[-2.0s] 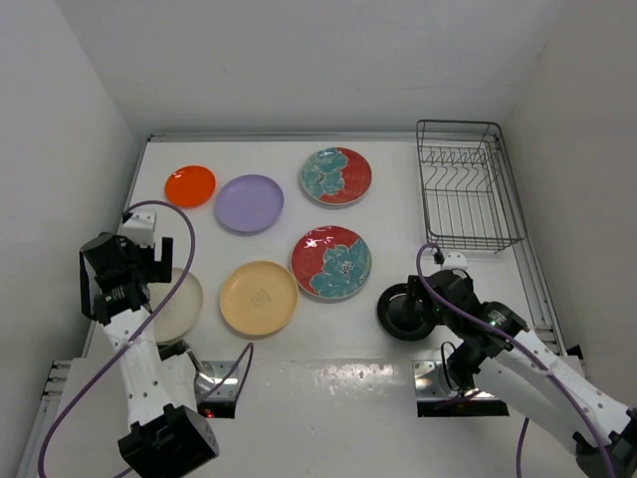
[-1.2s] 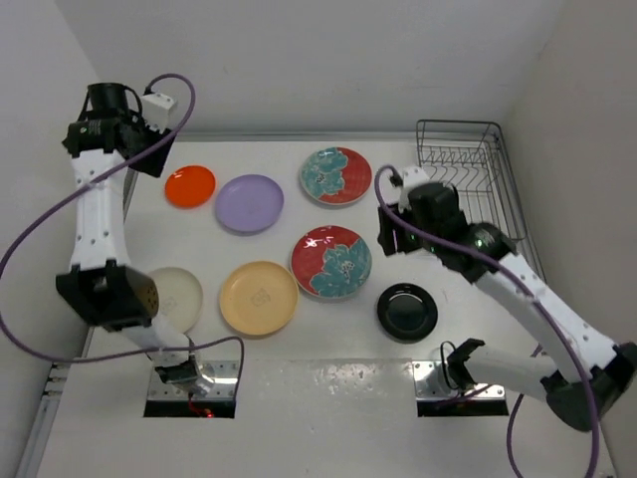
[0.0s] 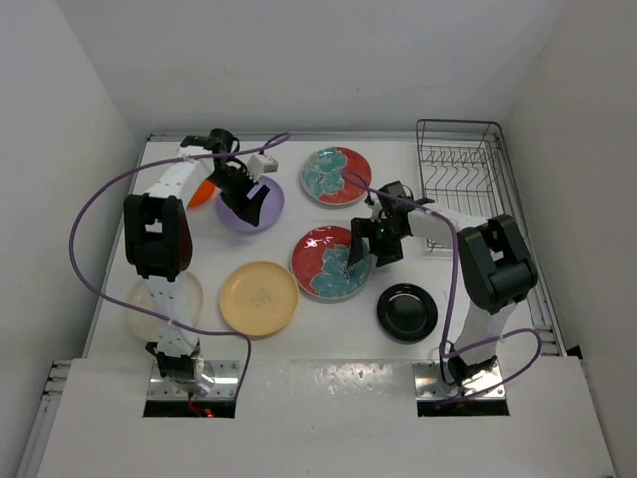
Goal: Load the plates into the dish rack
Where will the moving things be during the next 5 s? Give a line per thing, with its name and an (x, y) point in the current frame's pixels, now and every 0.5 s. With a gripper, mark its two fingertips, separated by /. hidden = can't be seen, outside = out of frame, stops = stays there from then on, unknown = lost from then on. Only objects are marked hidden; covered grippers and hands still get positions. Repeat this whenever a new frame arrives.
red and teal floral plate: (331, 262) (321, 263) (322, 261) (404, 152) (477, 126) (495, 144) (493, 156) stops
red and teal floral plate: (336, 176) (336, 176) (336, 176) (336, 176) (336, 176) (336, 176) (336, 176) (336, 176) (336, 176) (336, 176) (340, 161)
yellow plate: (259, 298) (251, 302) (244, 307) stops
robot's left gripper: (245, 210)/(258, 224) (243, 224)/(255, 239) (240, 222)/(253, 238) (237, 215)/(251, 231) (238, 217)/(252, 234) (240, 222)/(253, 238) (239, 218)/(253, 234) (240, 227)/(250, 246) (231, 261)/(237, 282) stops
robot's right gripper: (350, 264)/(376, 264) (352, 264)/(355, 265) (353, 247)/(354, 248) (418, 138)/(419, 138) (553, 121)/(555, 121) (536, 121)/(538, 121) (510, 135)/(513, 134) (480, 94)/(519, 90) (355, 158)/(380, 165) (356, 184)/(365, 191) (360, 176)/(360, 177)

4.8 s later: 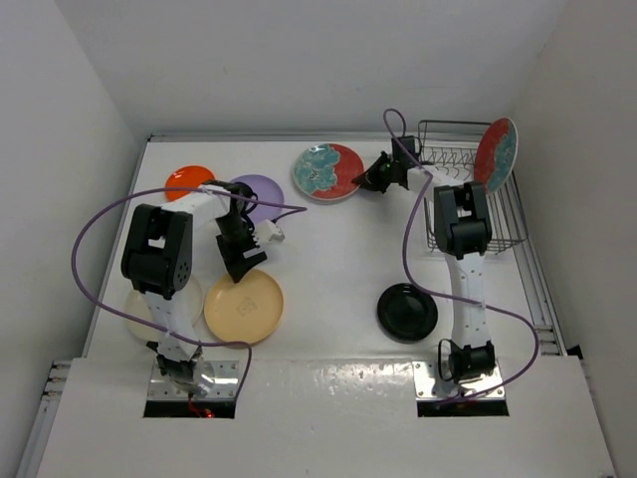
red and teal floral plate: (328, 171) (373, 144) (466, 132) (496, 149) (494, 146) (485, 153) stops
yellow plate: (244, 307) (244, 307) (244, 307) (244, 307) (244, 307) (244, 307) (241, 314) (270, 257) (311, 202) (360, 184) (452, 135)
robot's left gripper: (230, 261)/(237, 282) (233, 251)/(240, 272) (233, 250)/(240, 272) (231, 254)/(237, 275) (229, 262)/(232, 282) (230, 272)/(233, 292) (232, 285)/(233, 291) (255, 217)/(255, 217) (291, 183)/(291, 183) (286, 166)/(300, 185) (194, 182)/(222, 193)
robot's right gripper: (356, 184)/(357, 185) (405, 120)/(406, 120) (535, 85)/(537, 85) (522, 121)/(524, 121) (520, 110)/(522, 110) (502, 136)/(503, 135) (487, 126)/(517, 122) (468, 102)/(509, 99) (330, 190)/(355, 180) (348, 191)/(352, 190) (482, 129)/(488, 129)

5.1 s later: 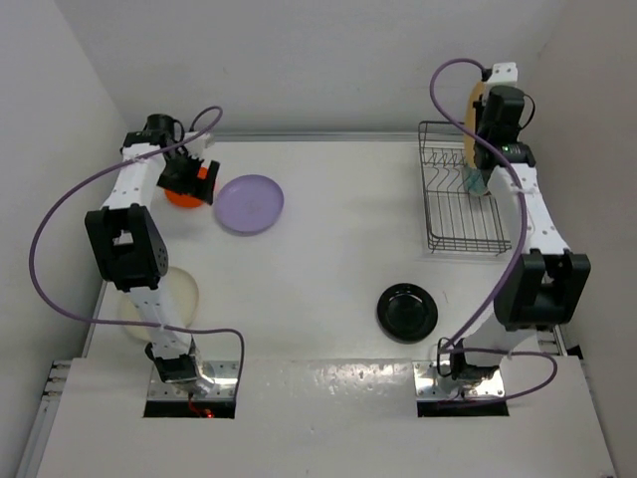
yellow plate: (476, 124) (475, 145) (473, 159) stops
purple plate: (249, 203) (249, 203) (249, 203) (258, 221) (280, 222) (308, 207) (399, 150) (460, 123) (450, 142) (461, 131) (459, 146)
robot's left gripper: (185, 193)/(214, 202) (193, 197)/(219, 206) (211, 213)/(234, 220) (233, 213)/(233, 213) (262, 204)/(262, 204) (283, 184)/(285, 187) (189, 192)/(212, 207) (132, 283)/(158, 289) (135, 296)/(152, 299) stops
robot's right gripper: (493, 123)/(499, 123) (492, 136)/(497, 135) (477, 152)/(496, 151) (468, 139)/(503, 137) (340, 159)/(369, 149) (314, 198)/(316, 198) (423, 133)/(427, 133) (481, 112)/(485, 111) (463, 130)/(467, 128) (488, 101)/(492, 100) (482, 130)/(486, 129)

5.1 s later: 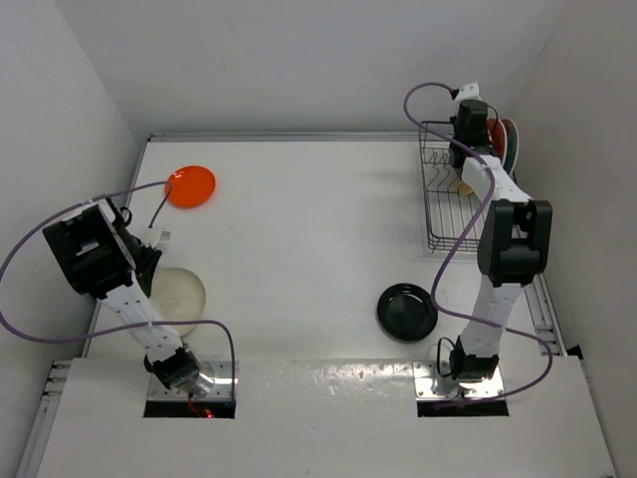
cream plate: (167, 304) (178, 301) (204, 234) (303, 180) (304, 184) (309, 183) (390, 129) (457, 118) (448, 134) (452, 140) (451, 155)
robot's left gripper: (141, 294)/(151, 296) (147, 294)/(147, 294) (174, 218)/(174, 218) (288, 148)/(289, 148) (281, 160)/(282, 160) (286, 158)/(287, 159) (238, 133)/(262, 154) (195, 159)/(223, 174) (176, 169)/(207, 181) (174, 170)/(205, 182) (163, 175)/(194, 185)
robot's right gripper: (479, 134)/(483, 133) (456, 148)/(487, 142) (427, 104)/(463, 97) (338, 164)/(361, 153) (348, 180)/(370, 173) (319, 182)/(329, 178) (387, 137)/(392, 136) (468, 129)/(474, 128) (461, 135)/(467, 135) (468, 132)/(474, 131) (458, 160)/(464, 160)

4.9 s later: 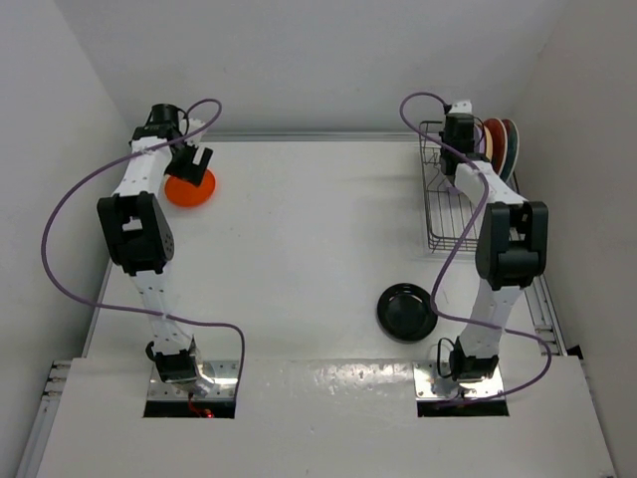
small orange plate: (190, 186) (190, 187) (185, 201) (185, 201) (222, 212) (294, 224) (314, 213) (404, 162) (436, 157) (442, 165) (443, 166)
robot's left gripper: (166, 174)/(196, 185) (155, 198)/(184, 198) (165, 194)/(189, 188) (157, 206)/(173, 201) (204, 208)/(204, 208) (283, 203)/(283, 203) (275, 181)/(284, 192) (218, 158)/(244, 174) (213, 162)/(240, 178) stops
robot's right gripper: (459, 155)/(465, 155) (443, 154)/(475, 152) (424, 129)/(463, 124) (402, 141)/(440, 130) (378, 145)/(413, 133) (301, 213)/(322, 200) (318, 209)/(320, 208) (433, 116)/(437, 115) (453, 145)/(456, 144) (442, 150)/(464, 149) (421, 126)/(460, 122)

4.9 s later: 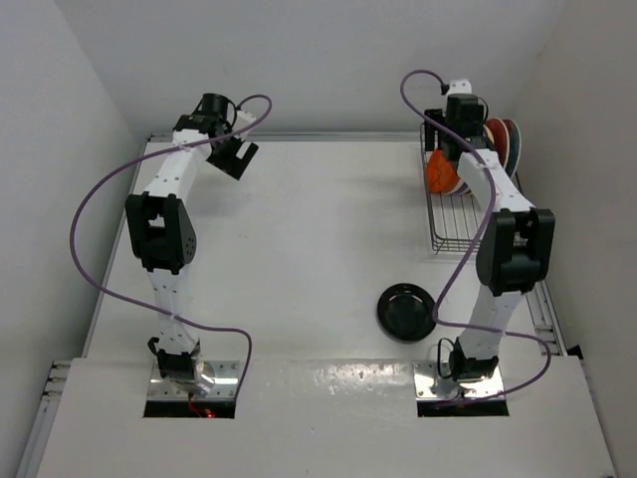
small black plate: (407, 312) (407, 312) (407, 312) (389, 302) (362, 270) (361, 205) (441, 115) (435, 147) (426, 151) (411, 167) (425, 168)
robot's left gripper: (211, 160)/(238, 177) (217, 166)/(243, 183) (256, 240)/(272, 252) (259, 240)/(275, 252) (257, 238)/(273, 250) (243, 233)/(261, 244) (236, 231)/(254, 242) stops
robot's right gripper: (435, 139)/(467, 136) (410, 225)/(434, 231) (416, 297)/(444, 314) (413, 312)/(423, 318) (383, 297)/(383, 297) (384, 204)/(385, 204) (468, 112)/(469, 112) (461, 142)/(462, 142) (454, 148)/(455, 148) (443, 160)/(444, 159) (438, 168)/(460, 165)

